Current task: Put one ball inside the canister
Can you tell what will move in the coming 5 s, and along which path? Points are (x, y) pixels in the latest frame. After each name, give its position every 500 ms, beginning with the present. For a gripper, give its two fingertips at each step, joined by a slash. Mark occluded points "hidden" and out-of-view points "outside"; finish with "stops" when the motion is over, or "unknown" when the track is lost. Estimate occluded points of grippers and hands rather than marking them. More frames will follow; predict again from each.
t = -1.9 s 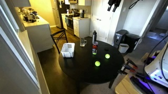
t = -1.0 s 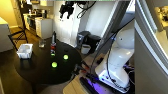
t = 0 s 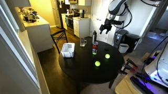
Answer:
gripper: (106, 34)/(101, 34) (103, 41)/(98, 42) (103, 45)/(98, 47) (102, 44)/(98, 46) (101, 51)/(95, 52) (98, 59)/(93, 59) (97, 61)/(91, 61) (96, 60)/(90, 60) (97, 59)/(92, 59) (100, 59)/(94, 60) (101, 62)/(96, 64)

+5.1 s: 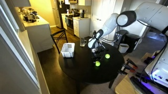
yellow-green tennis ball: (98, 64) (97, 64) (96, 64) (93, 61) (89, 55) (90, 50) (91, 46) (94, 43) (97, 41) (97, 41) (97, 43)
gripper: (100, 62)/(96, 64) (99, 62)/(94, 64) (97, 62)/(94, 64) (94, 60)/(91, 61) (90, 54)/(87, 55) (90, 48)/(87, 50) (94, 44)/(91, 45) (98, 41)/(95, 43) (99, 39)/(96, 40) (98, 40)/(95, 41) (98, 41)/(95, 43)

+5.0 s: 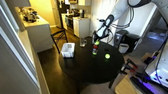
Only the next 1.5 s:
yellow-green tennis ball: (97, 43) (95, 49) stops
gripper: (98, 41)/(95, 43) (99, 42)/(94, 43) (98, 42)/(93, 43) (96, 41)/(91, 43)

